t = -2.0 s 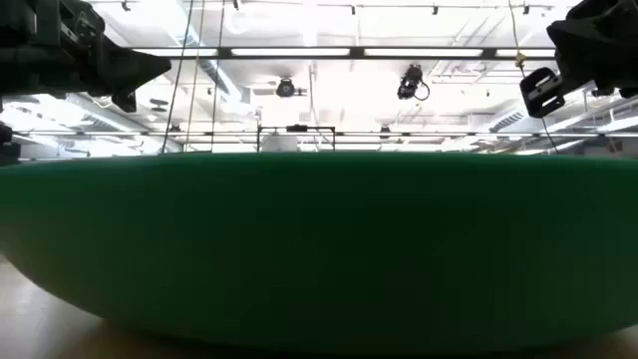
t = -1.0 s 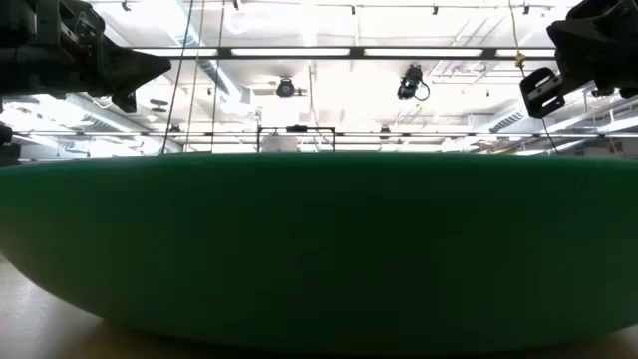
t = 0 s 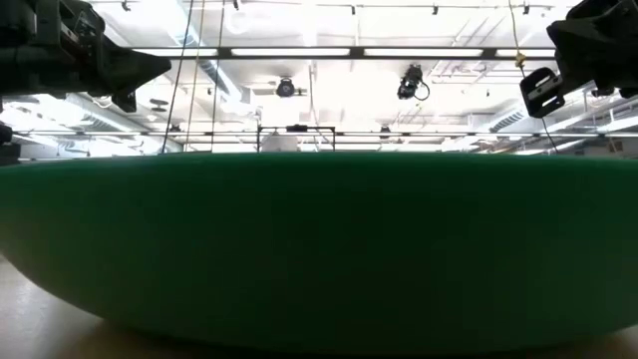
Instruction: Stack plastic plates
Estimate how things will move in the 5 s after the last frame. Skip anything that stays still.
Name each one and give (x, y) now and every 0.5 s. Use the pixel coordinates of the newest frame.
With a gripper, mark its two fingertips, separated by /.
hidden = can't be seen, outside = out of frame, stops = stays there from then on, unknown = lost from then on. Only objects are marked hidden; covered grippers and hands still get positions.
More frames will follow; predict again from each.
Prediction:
green plastic plate: (344, 253) (344, 253) (344, 253) (344, 253) (344, 253) (344, 253) (344, 253) (335, 252) (326, 210) (318, 98) (316, 153)
robot's right gripper: (554, 27)/(549, 31) (509, 26)/(506, 30) outside outside outside outside outside outside/(554, 182) outside outside (328, 167)/(327, 166)

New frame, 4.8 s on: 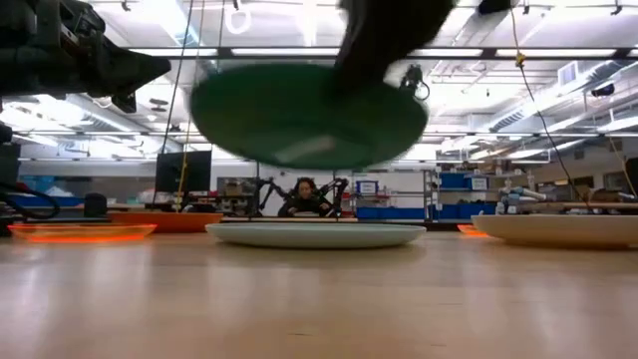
green plastic plate: (309, 117) (326, 206) (321, 211) (317, 216) (315, 218) (315, 218) (315, 218) (315, 218) (313, 218) stops
green plastic plate: hidden hidden hidden hidden hidden hidden (588, 102) (431, 111) (315, 153) (306, 192) (308, 202)
robot's left gripper: (171, 68)/(170, 67) (171, 68)/(170, 67) (171, 68)/(170, 67) (171, 68)/(170, 67) (171, 68)/(170, 67) (171, 68)/(170, 67) (171, 68)/(170, 67) (171, 68)/(170, 67) (171, 68)/(170, 66) (170, 58)/(169, 57) (171, 33)/(171, 32)
robot's right gripper: (325, 104)/(325, 104) (341, 210)/(340, 209) (338, 217)/(335, 212) (369, 89)/(358, 91) outside outside outside (425, 40)/(423, 39) (341, 194)/(340, 193) (333, 213)/(331, 210) (330, 202)/(322, 192)

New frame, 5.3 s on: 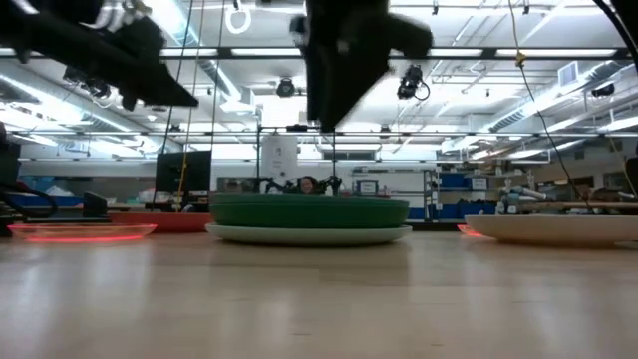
red plastic plate: (164, 221) (164, 221) (164, 221) (167, 216) (217, 158) (267, 131) (293, 167) (312, 193) hidden hidden hidden
beige plastic plate: (559, 228) (559, 228) (559, 228) (559, 228) (559, 228) (559, 228) (559, 228) (559, 228) (559, 228) (560, 226) (472, 164)
robot's left gripper: (198, 106)/(199, 106) (193, 180)/(198, 181) (194, 216)/(203, 219) (200, 219)/(201, 219) (238, 139)/(239, 139) (295, 119)/(295, 119) (330, 185)/(330, 186) (324, 181)/(327, 186) (263, 24)/(254, 4) outside outside
robot's right gripper: (321, 132)/(310, 121) (334, 81)/(325, 75) (330, 68)/(324, 64) (334, 68)/(327, 64) (417, 19)/(408, 21) outside (462, 50)/(457, 45) (495, 126)/(489, 115) (533, 207)/(531, 191) (524, 245)/(530, 234) (527, 159)/(526, 158)

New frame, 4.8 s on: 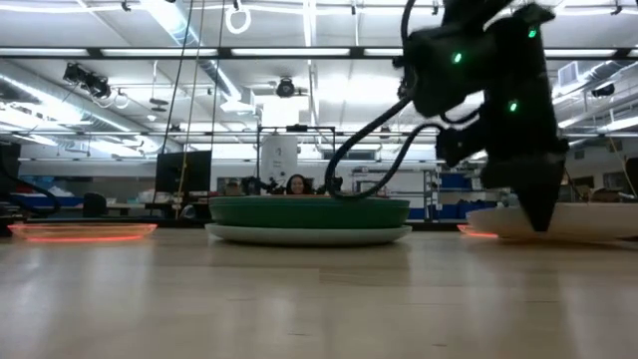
beige plastic plate: (560, 221) (371, 98) (316, 177) (304, 195) (303, 200) stops
translucent orange plate: (83, 232) (83, 232) (83, 232) (83, 232) (83, 232) (83, 232) (83, 232) (83, 232) (117, 194) (228, 176) (295, 165)
robot's left gripper: outside (147, 20)/outside (45, 109)/(17, 92) (54, 131)/(38, 121) (70, 157)/(67, 156) (110, 202)/(114, 205) (117, 220)/(124, 226) (125, 231)/(128, 233) (146, 172)/(146, 172) (285, 82)/(285, 82) (332, 171)/(332, 171)
robot's right gripper: (547, 233)/(547, 232) (415, 100)/(414, 99) (348, 181)/(347, 180) (344, 201)/(339, 197) (317, 87)/(307, 80) outside outside outside outside outside outside

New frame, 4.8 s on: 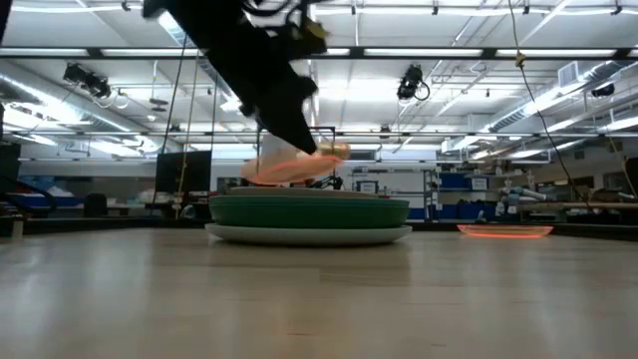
translucent orange plate: (505, 230) (505, 230) (505, 230) (505, 230) (506, 230) (507, 229) (453, 199) (346, 170) (303, 186) hidden hidden
robot's left gripper: (313, 149)/(314, 149) (325, 179)/(327, 180) (289, 72)/(295, 66) (265, 41)/(268, 29) (208, 110)/(204, 94) (201, 96)/(192, 79) (214, 104)/(211, 91) (229, 122)/(232, 114) (227, 124)/(230, 117) (225, 119)/(227, 112) (223, 122)/(226, 114)
robot's right gripper: outside (481, 6)/(468, 8) (483, 97)/(481, 91) (465, 197)/(475, 191) (469, 234)/(481, 227) (471, 237)/(476, 235) (443, 191)/(443, 190) (339, 144)/(339, 144) (321, 192)/(320, 191) (337, 125)/(340, 120) (363, 199)/(375, 202)

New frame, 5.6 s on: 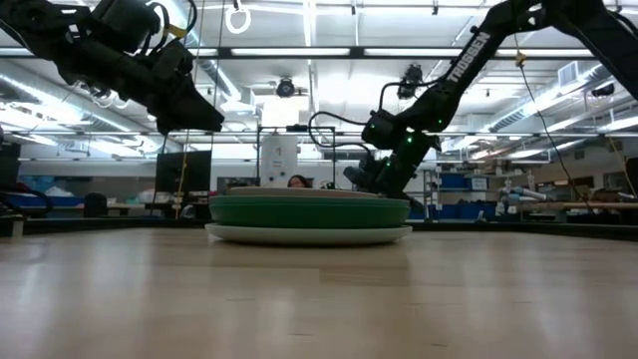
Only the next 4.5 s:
translucent orange plate: hidden hidden hidden hidden (328, 127) (306, 163) (307, 189) hidden hidden hidden
robot's left gripper: (220, 126)/(223, 119) (222, 124)/(224, 117) (222, 124)/(224, 116) (215, 95)/(214, 84) (187, 42)/(174, 28) (155, 31)/(132, 11) outside outside outside outside
robot's right gripper: (354, 221)/(366, 227) (363, 212)/(376, 216) (361, 226)/(371, 230) (366, 222)/(367, 222) (361, 141)/(361, 141) (340, 147)/(341, 147) (341, 185)/(343, 186) (332, 139)/(350, 151) (311, 17)/(329, 48) outside/(340, 1)

